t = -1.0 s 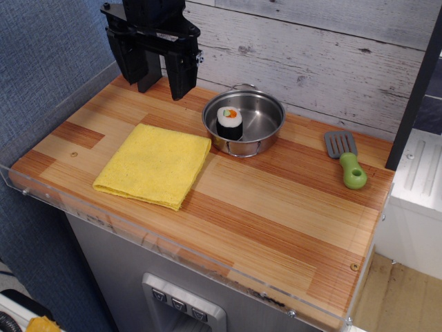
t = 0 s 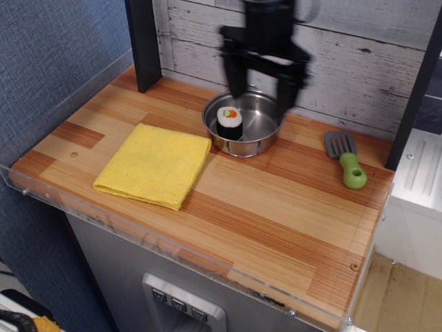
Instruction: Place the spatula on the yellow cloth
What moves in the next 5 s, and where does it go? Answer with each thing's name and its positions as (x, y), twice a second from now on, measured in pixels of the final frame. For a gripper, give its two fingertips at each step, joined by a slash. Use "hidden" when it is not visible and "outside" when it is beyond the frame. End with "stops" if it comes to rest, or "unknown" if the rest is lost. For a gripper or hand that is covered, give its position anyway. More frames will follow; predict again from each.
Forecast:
green-handled gray spatula: (347, 160) (347, 160) (347, 160) (347, 160) (346, 160) (353, 160) (354, 163) (286, 126) (201, 92) (157, 126) (138, 141)
black robot gripper: (237, 96)/(282, 114) (281, 110)/(332, 129) (306, 131)/(360, 145) (309, 144)/(362, 157) (314, 161)/(366, 173) (334, 169)/(374, 179) (340, 172)/(363, 181) (273, 136)/(294, 145) (189, 101)/(210, 109) (144, 137)/(163, 144) (124, 151)/(143, 158)

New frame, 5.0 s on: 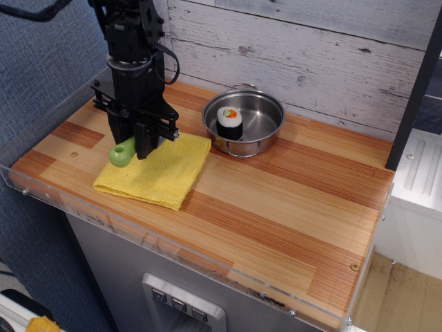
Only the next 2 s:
green-handled gray spatula: (138, 141) (144, 154) (150, 167) stops
black robot gripper: (124, 151)/(143, 158) (126, 149)/(154, 160) (128, 147)/(164, 162) (135, 65)/(178, 79) (147, 47)/(190, 64)

